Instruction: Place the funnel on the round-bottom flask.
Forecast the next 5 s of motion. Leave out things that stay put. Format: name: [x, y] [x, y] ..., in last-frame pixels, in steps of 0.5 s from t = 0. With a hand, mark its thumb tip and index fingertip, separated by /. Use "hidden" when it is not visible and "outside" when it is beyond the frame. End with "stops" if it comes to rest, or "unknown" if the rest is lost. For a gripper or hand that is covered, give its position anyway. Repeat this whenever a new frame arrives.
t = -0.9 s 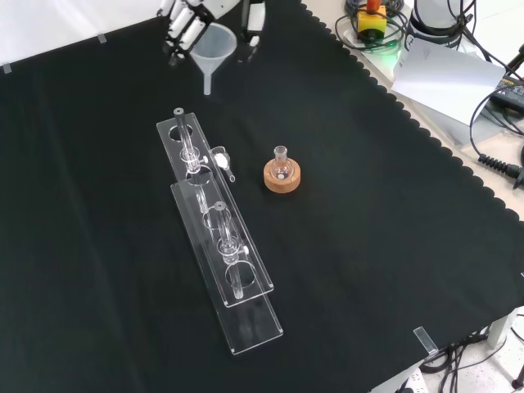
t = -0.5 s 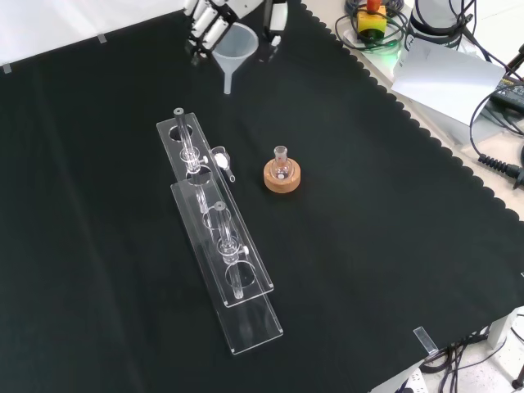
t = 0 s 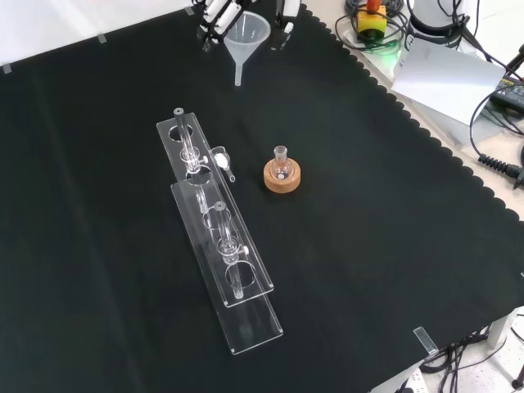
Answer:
translucent plastic funnel: [245, 40] [244, 47] [276, 75] [289, 87] [292, 99] [292, 106] [292, 111] [285, 113] [282, 112] [278, 109] [279, 107]
white five-fingered robot hand: [277, 46]/[211, 47] [274, 53]/[210, 55] [305, 79]/[245, 86] [317, 92]/[259, 100] [319, 103]/[263, 111] [319, 109]/[264, 119] [318, 114]/[264, 124] [311, 115]/[256, 126] [308, 114]/[254, 125] [305, 111]/[251, 123] [305, 109]/[251, 120]

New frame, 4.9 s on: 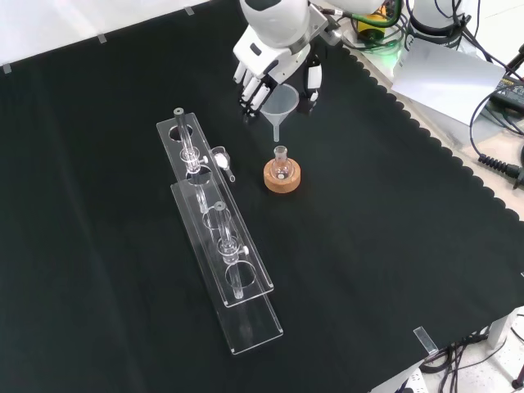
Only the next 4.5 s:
translucent plastic funnel: [278, 106] [282, 108] [282, 113] [282, 116] [282, 120] [281, 123] [281, 126] [279, 130] [277, 134] [276, 136]
white five-fingered robot hand: [305, 109]/[250, 120] [309, 111]/[254, 122] [308, 116]/[254, 127] [308, 119]/[254, 131] [308, 122]/[254, 134] [307, 125]/[254, 137] [306, 128]/[253, 141] [308, 129]/[252, 142] stops

